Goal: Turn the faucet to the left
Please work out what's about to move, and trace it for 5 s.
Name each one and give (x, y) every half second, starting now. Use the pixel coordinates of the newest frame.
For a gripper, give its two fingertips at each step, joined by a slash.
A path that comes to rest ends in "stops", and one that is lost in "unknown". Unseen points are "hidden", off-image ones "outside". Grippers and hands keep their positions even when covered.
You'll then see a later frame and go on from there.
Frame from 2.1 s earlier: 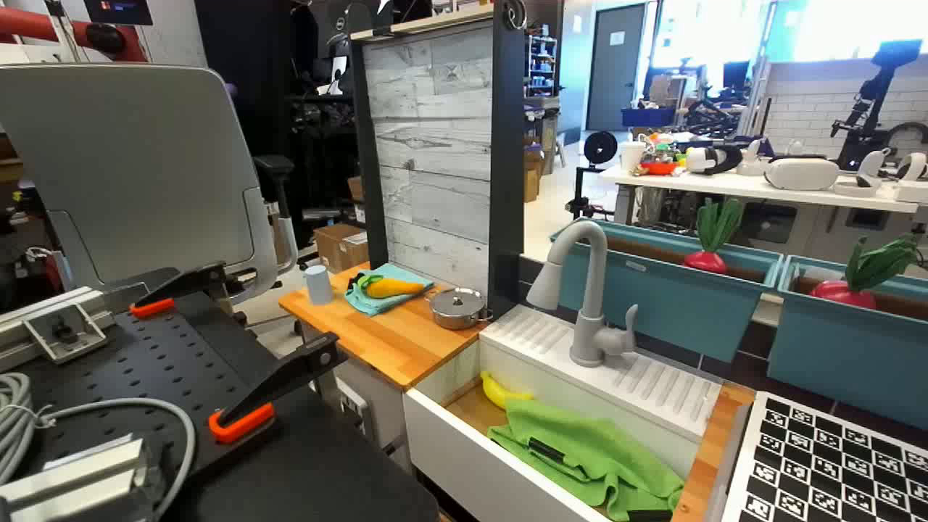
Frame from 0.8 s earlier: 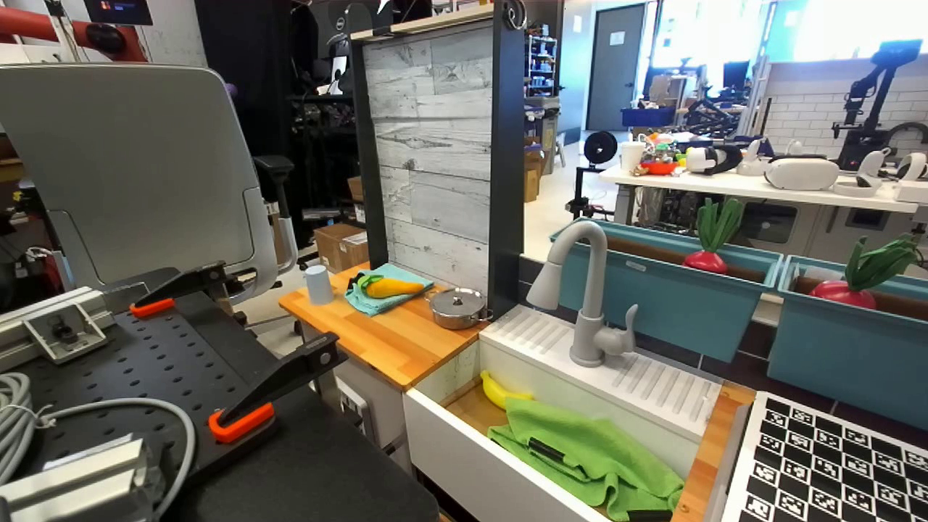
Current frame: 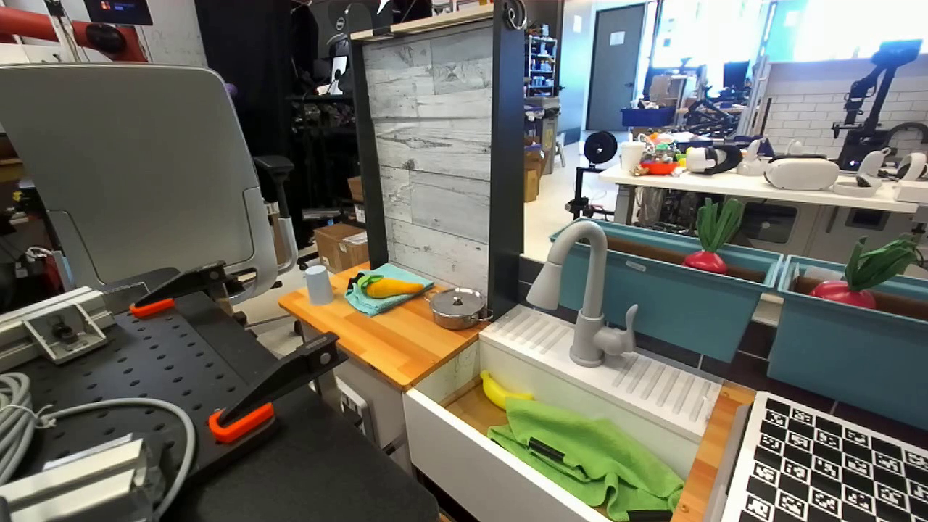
gripper: outside outside outside outside outside (484, 122)/(430, 111) (533, 186)/(481, 164) (557, 223)/(510, 195) (566, 254)/(524, 224) (569, 269)/(539, 245) (562, 264)/(551, 255)

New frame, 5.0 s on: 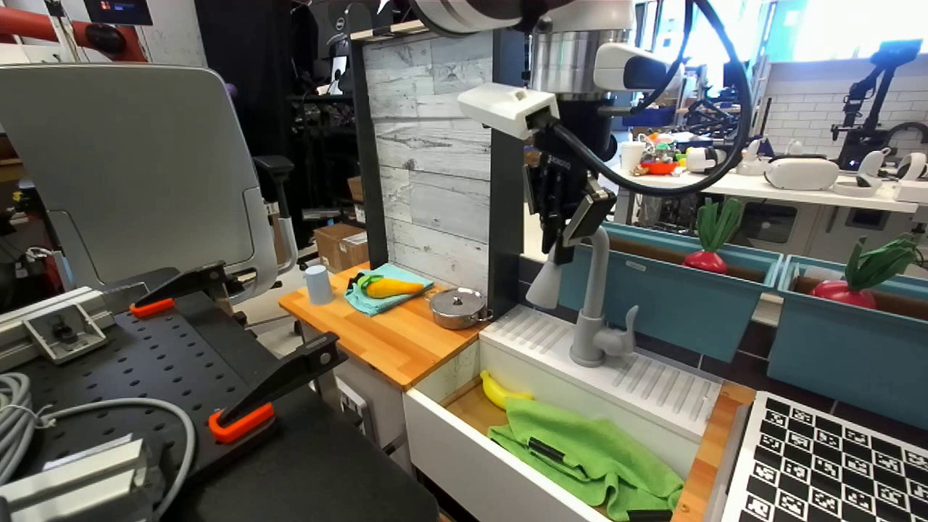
gripper: (562, 264)/(551, 255) (555, 262)/(544, 254) (554, 259)/(543, 252) (554, 260)/(528, 242) (554, 259)/(515, 236) (555, 259)/(523, 241) (550, 262)/(538, 254) (544, 259)/(535, 252) (538, 248)/(523, 234) (538, 248)/(514, 222) (538, 247)/(515, 222)

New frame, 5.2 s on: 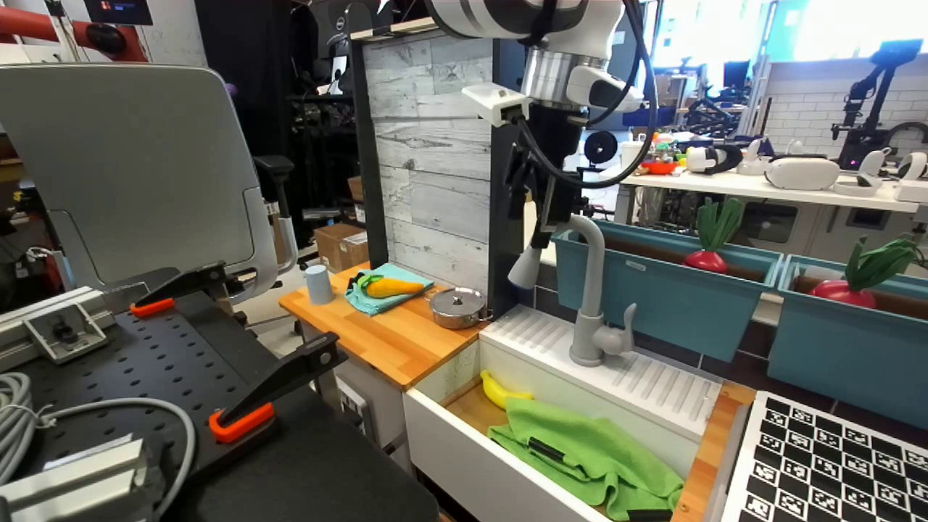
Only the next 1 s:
gripper: (537, 249)/(514, 223) (530, 238)/(499, 214) (510, 187)/(470, 173)

